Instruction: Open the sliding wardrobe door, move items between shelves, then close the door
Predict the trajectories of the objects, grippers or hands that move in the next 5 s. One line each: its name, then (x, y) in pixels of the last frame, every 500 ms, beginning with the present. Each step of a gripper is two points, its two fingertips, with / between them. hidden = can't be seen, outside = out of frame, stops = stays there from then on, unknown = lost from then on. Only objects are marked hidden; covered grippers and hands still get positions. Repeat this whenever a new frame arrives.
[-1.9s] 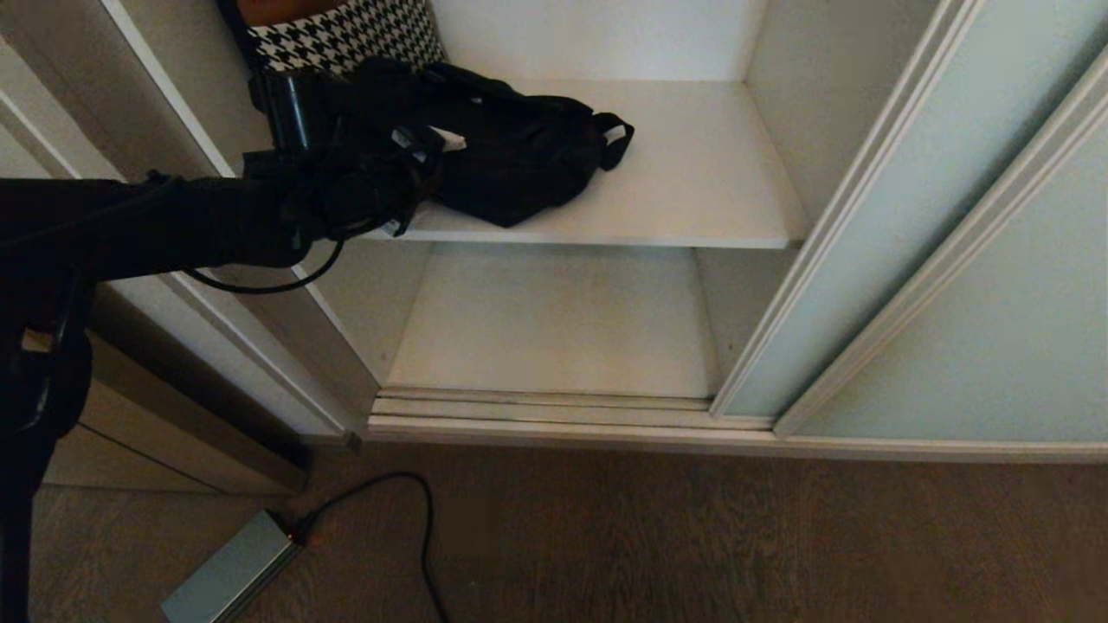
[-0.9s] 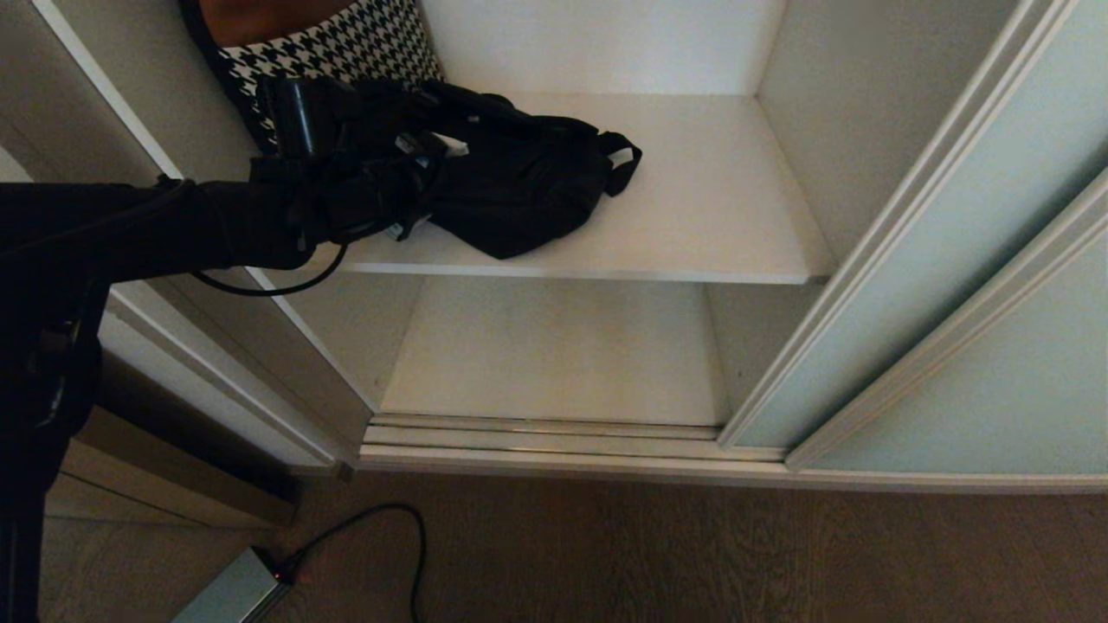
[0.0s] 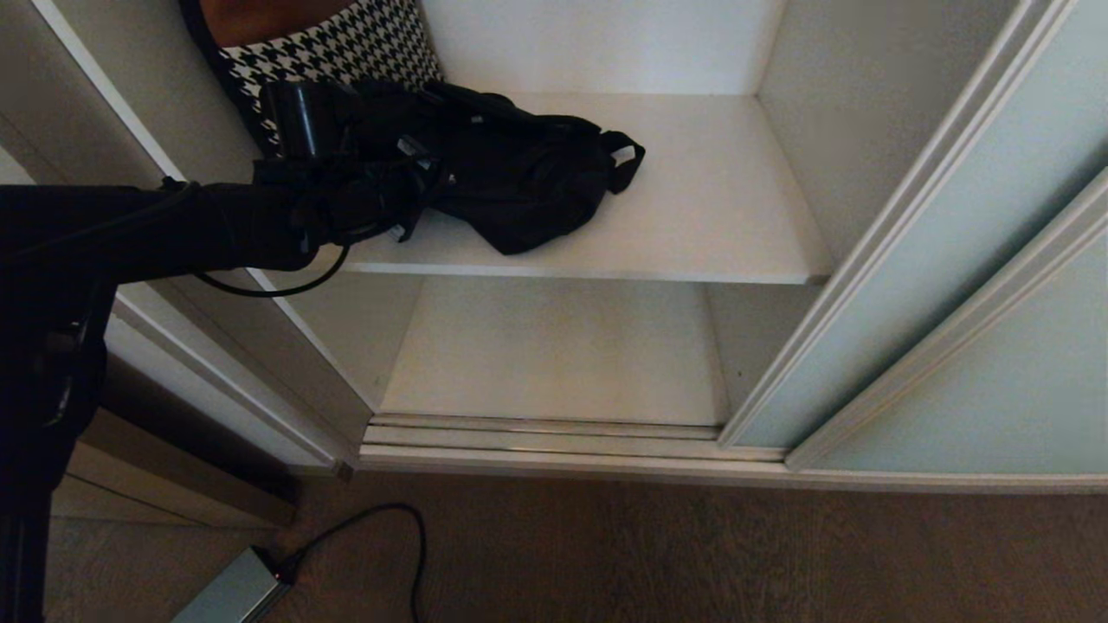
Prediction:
black fabric bag: (478, 166) (479, 163) (464, 159) (425, 149) (331, 209) (232, 273) (145, 336) (145, 400) (155, 438) (164, 473) (160, 472)
robot's left gripper: (430, 174)/(432, 170) (423, 140)/(425, 136) (393, 73)/(395, 68) (344, 27)/(348, 22) (255, 22)/(261, 19) (64, 40)/(71, 39) outside outside outside outside outside

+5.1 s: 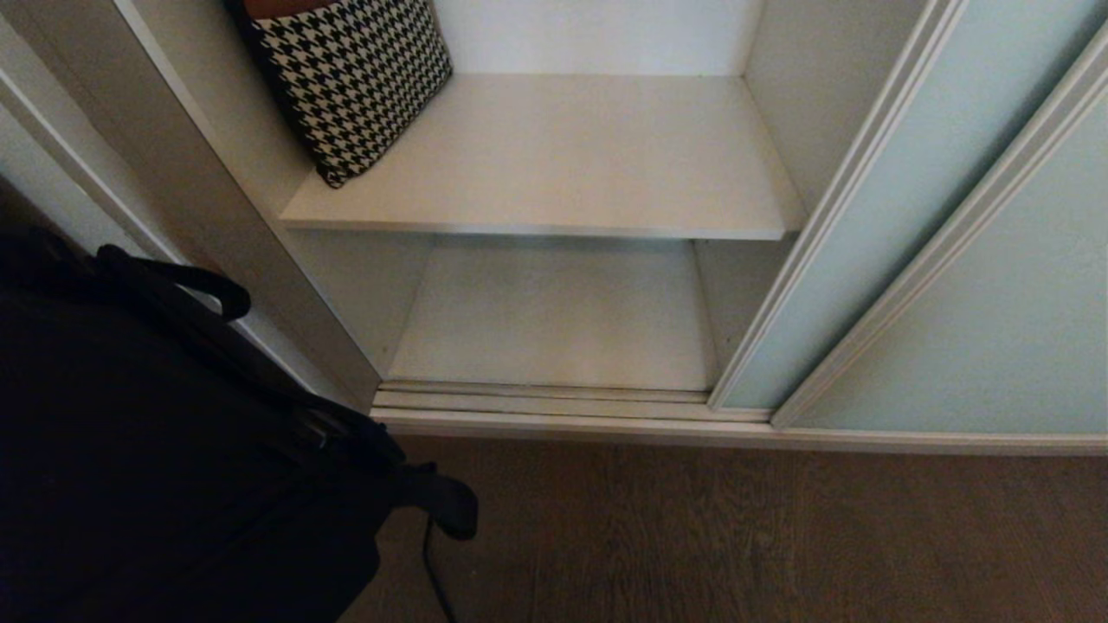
black fabric bag: (159, 471) (164, 470) (164, 460) (171, 453) (175, 452) (177, 450) (178, 450) (191, 446) (256, 431) (321, 416) (355, 329)
robot's left gripper: outside outside outside outside (4, 432)/(9, 434) (38, 466)/(43, 468) (56, 480)/(61, 482) (85, 494)/(90, 496) (188, 524)/(192, 523) (267, 399)/(269, 395) (318, 306)/(319, 301)

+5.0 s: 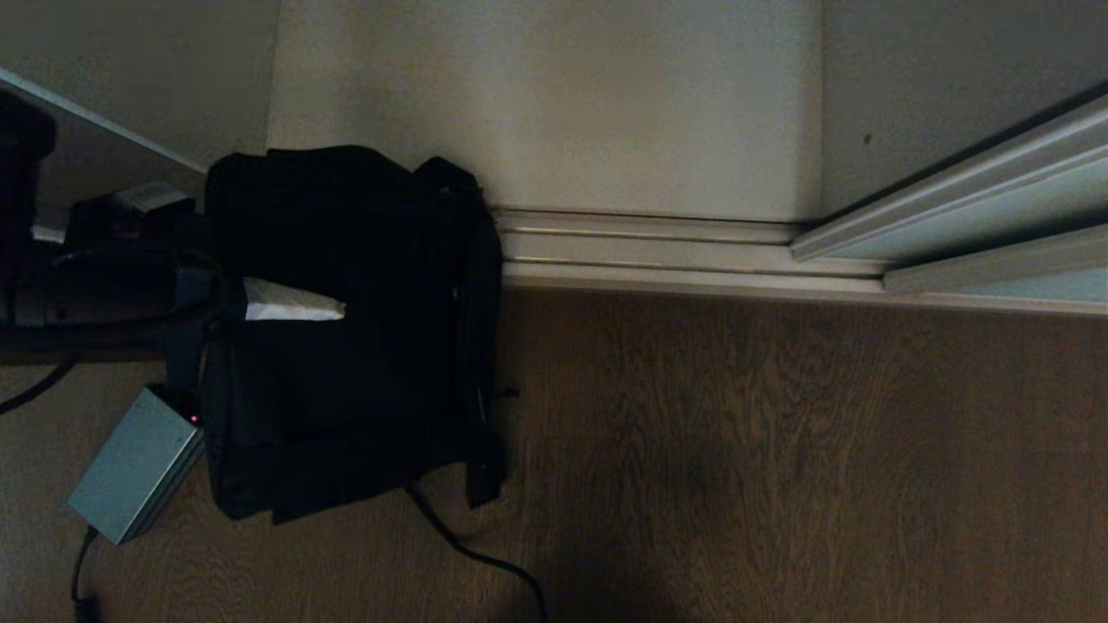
black fabric bag: (355, 329) (392, 293) (421, 256) (433, 208) (428, 163) (422, 141) (413, 135) (409, 132) (417, 134) (426, 141) (423, 153)
robot's left gripper: (318, 306)/(319, 301) (356, 214)/(357, 209) (376, 162)/(377, 158) (359, 103)/(359, 99) (337, 24)/(337, 20) outside outside outside (335, 46)/(336, 44) (374, 76)/(375, 74) (381, 83)/(381, 81)

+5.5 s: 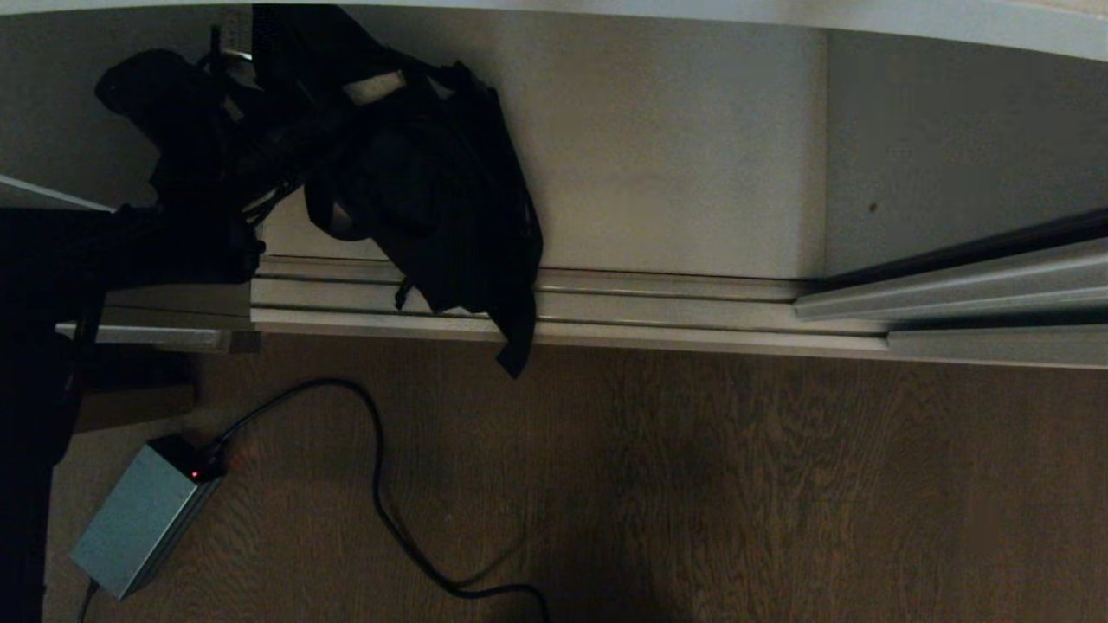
black fabric bag: (421, 164) (414, 153) (425, 157) (440, 150) (459, 135) (459, 135) (459, 135) (459, 135) (459, 135) (458, 126) (457, 102)
robot's left gripper: (371, 65)/(372, 63) (344, 29)/(345, 27) (351, 60)/(359, 42) (351, 87)/(363, 43) (327, 54)/outside (343, 98)/(357, 32) (379, 166)/(388, 136) (385, 179)/(385, 178) (387, 181)/(387, 180) (399, 205)/(399, 204) (399, 206)/(399, 205)

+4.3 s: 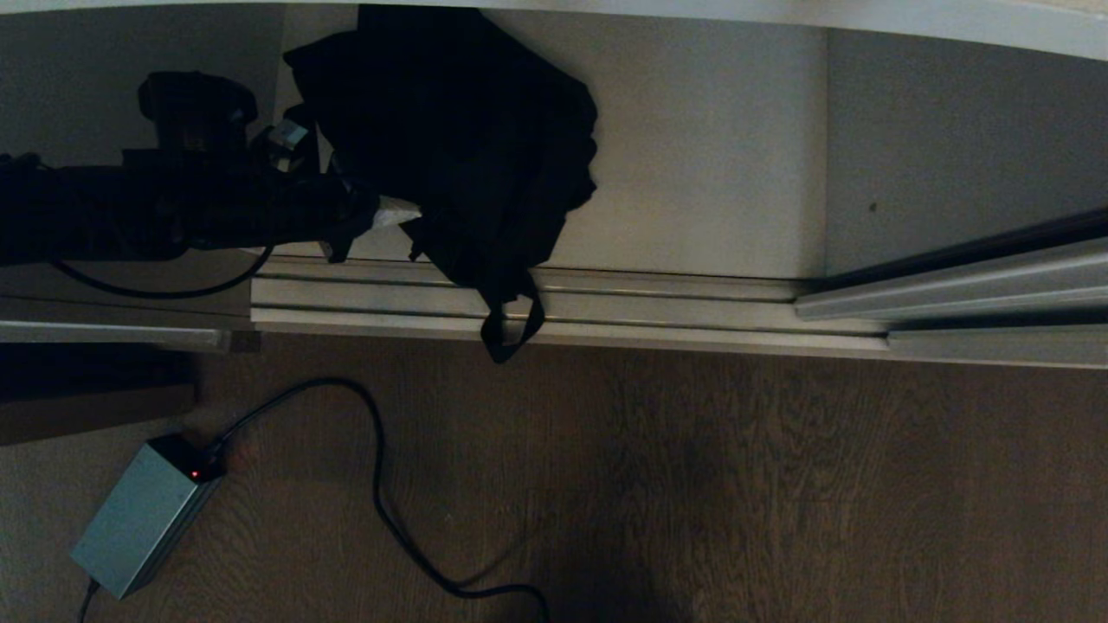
black fabric bag: (459, 135) (457, 109) (456, 89) (455, 76) (455, 76) (455, 76) (455, 76) (455, 76) (455, 76) (455, 77) (459, 93)
robot's left gripper: (399, 203)/(399, 202) (399, 207)/(400, 206) (392, 195)/(392, 194) (363, 241)/(363, 240) (166, 274)/(167, 274) outside/(2, 537) outside outside outside stops

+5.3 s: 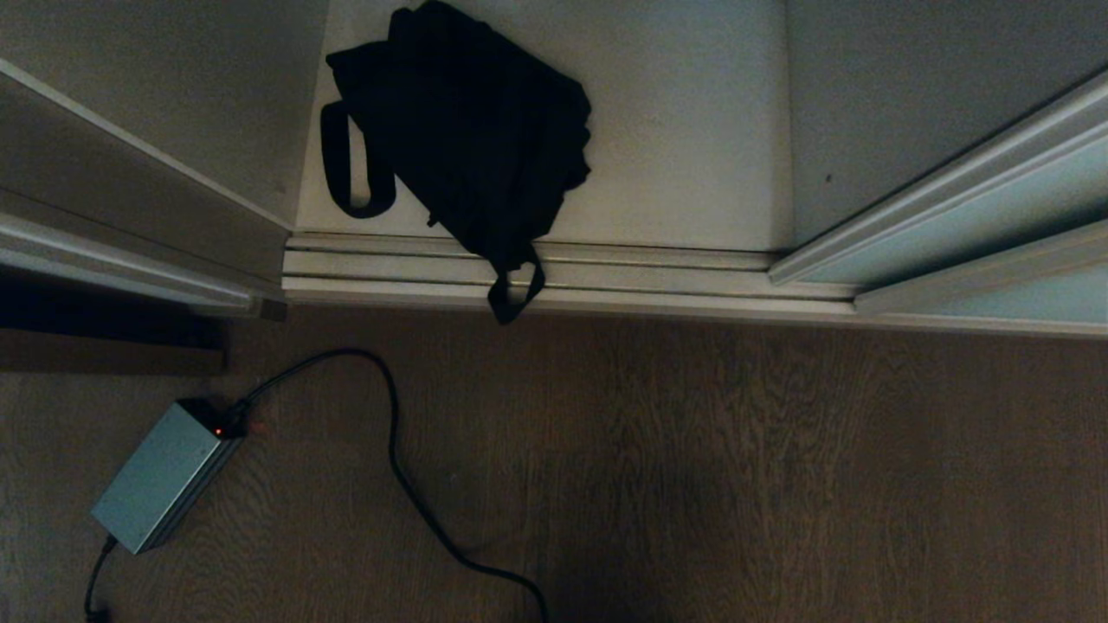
black fabric bag: (469, 132) (482, 178) (490, 223) (496, 259) (501, 293) (505, 321) stops

